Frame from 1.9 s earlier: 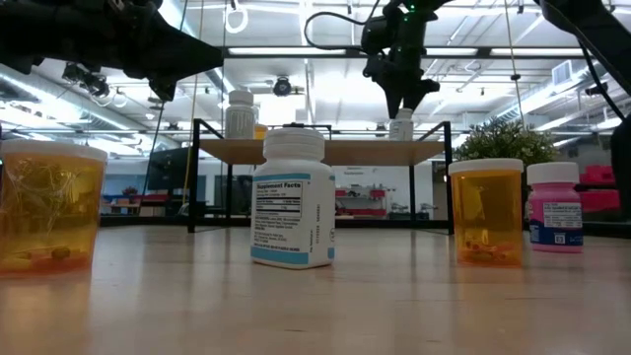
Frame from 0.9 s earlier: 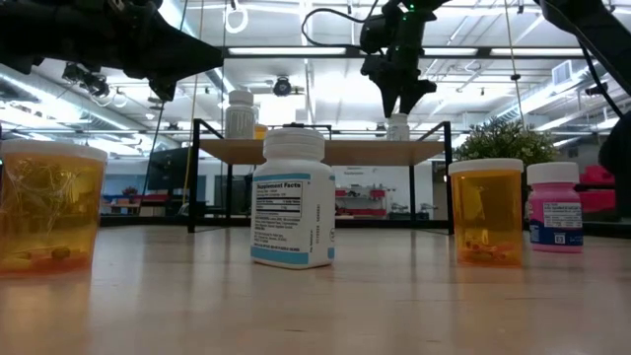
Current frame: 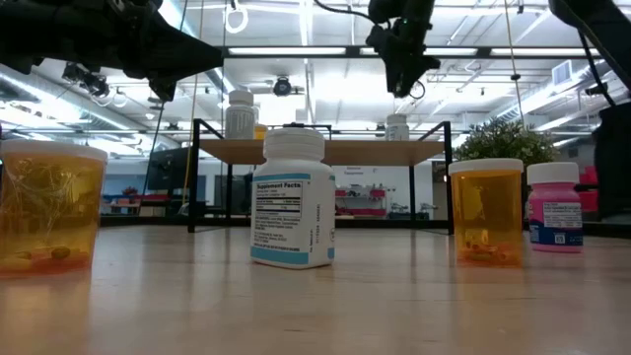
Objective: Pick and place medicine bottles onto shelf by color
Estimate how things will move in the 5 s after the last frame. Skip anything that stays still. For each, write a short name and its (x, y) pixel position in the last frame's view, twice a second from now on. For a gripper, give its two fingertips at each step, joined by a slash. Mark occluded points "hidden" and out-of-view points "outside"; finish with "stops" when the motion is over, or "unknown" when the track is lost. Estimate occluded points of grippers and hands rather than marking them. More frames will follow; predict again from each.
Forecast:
robot's left gripper: (222, 60)/(220, 56) (221, 62)/(219, 57) (221, 65)/(219, 60) (221, 65)/(219, 60) (220, 65)/(219, 60) (215, 62)/(213, 56) (206, 64)/(203, 58) stops
robot's right gripper: (388, 92)/(398, 96) (390, 100)/(392, 101) (399, 117)/(401, 118) (390, 91)/(391, 92) (365, 65)/(367, 67) (392, 89)/(394, 91) (475, 126)/(475, 128) (517, 120)/(520, 126) (552, 149)/(557, 160) (544, 152)/(553, 163) (539, 156)/(552, 167)

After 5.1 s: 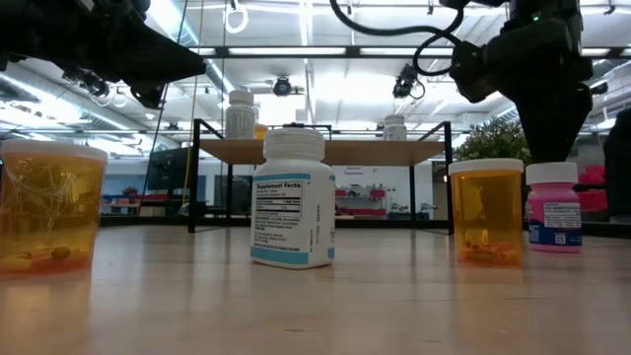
pink bottle with white cap: (554, 208) (554, 208) (554, 208) (554, 208) (507, 156) (448, 122) (412, 107) (391, 104) (376, 99) (418, 98) (416, 105)
robot's right gripper: (541, 161)/(555, 170) (535, 168)/(551, 177) (548, 172)/(565, 181) (548, 174)/(560, 180) (499, 121)/(510, 133) (425, 79)/(437, 89) (378, 62)/(389, 73) (369, 82)/(379, 90) (374, 78)/(383, 85) (430, 86)/(438, 92) (413, 82)/(422, 89)

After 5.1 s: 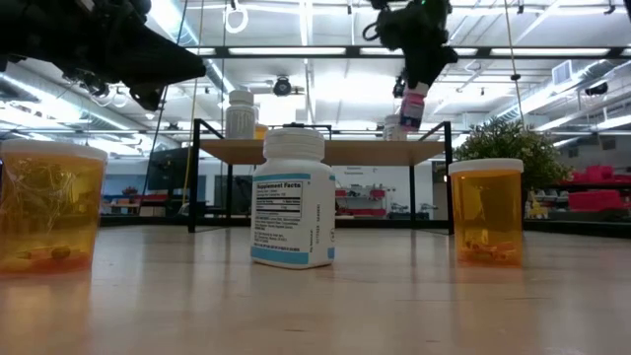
pink bottle with white cap: (413, 106) (414, 120) (405, 123) stops
orange pill bottle: (487, 212) (487, 212) (487, 212) (487, 212) (487, 212) (487, 212) (487, 212) (487, 212) (484, 215) (468, 236) (473, 236)
robot's right gripper: (410, 89)/(420, 95) (411, 102)/(420, 109) (403, 103)/(415, 110) (402, 85)/(414, 93) (391, 37)/(404, 52) (392, 66)/(401, 81) (422, 53)/(430, 82) (485, 126)/(483, 145) (480, 180)/(479, 184) (463, 160)/(468, 172) (448, 141)/(451, 159)

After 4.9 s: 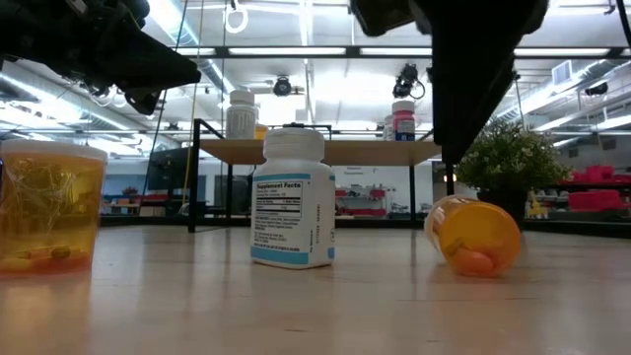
white supplement bottle with blue label: (293, 200) (293, 200) (292, 200) (292, 200) (292, 200) (292, 200) (292, 200) (291, 199) (292, 199) (286, 194) (289, 167)
robot's left gripper: (199, 76)/(195, 69) (199, 76)/(195, 69) (198, 78)/(194, 71) (190, 67)/(182, 56) (235, 20)/outside (297, 68)/(272, 38) (301, 151)/(247, 134) (311, 176)/(258, 169) (307, 180)/(272, 179) (300, 181)/(279, 181) (315, 101)/(307, 96)
robot's right gripper: (446, 142)/(451, 161) (351, 133)/(371, 157) (297, 90)/(321, 139) (331, 126)/(341, 150) (485, 162)/(454, 148) (560, 125)/(520, 110) (592, 107)/(548, 94) (591, 107)/(548, 94) (584, 105)/(544, 93) stops

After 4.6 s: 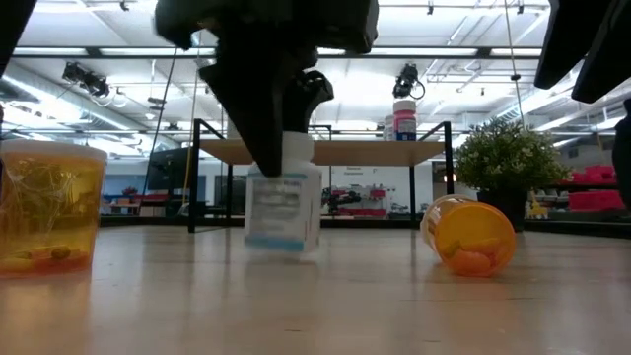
white supplement bottle with blue label: (284, 193) (290, 160) (297, 127) (298, 110) (292, 118) (288, 123) stops
robot's left gripper: (294, 175)/(274, 173) (316, 89)/(311, 86) (308, 89)/(314, 87) (293, 107)/(299, 105) (283, 121)/(288, 120) (285, 119)/(291, 118) (284, 112)/(289, 111) (288, 80)/(292, 77) (290, 85)/(290, 84) (284, 114)/(284, 113) (290, 130)/(290, 130)
robot's right gripper: (581, 105)/(543, 93) (584, 101)/(546, 92) (574, 104)/(539, 94) (563, 106)/(533, 96) (564, 106)/(532, 96) (562, 105)/(531, 95) (561, 105)/(531, 95) (554, 105)/(526, 96) (551, 104)/(524, 95) stops

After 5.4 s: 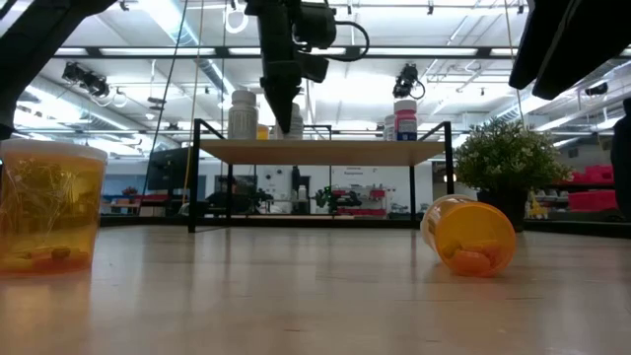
robot's left gripper: (286, 132)/(286, 132) (288, 133)/(288, 133) (284, 135)/(284, 135) (281, 135)/(282, 135) (278, 133)/(278, 133) (271, 134)/(271, 134) (275, 135)/(275, 135) (285, 133)/(286, 133) (289, 134)/(289, 134) (294, 133)/(294, 133) (293, 99)/(293, 99)
robot's right gripper: (541, 102)/(517, 92) (541, 102)/(517, 92) (541, 102)/(517, 92) (541, 102)/(517, 92) (541, 102)/(517, 92) (541, 101)/(516, 92) (539, 100)/(515, 92) (540, 101)/(515, 92) (544, 101)/(517, 93) (543, 101)/(517, 93) (520, 95)/(502, 86)

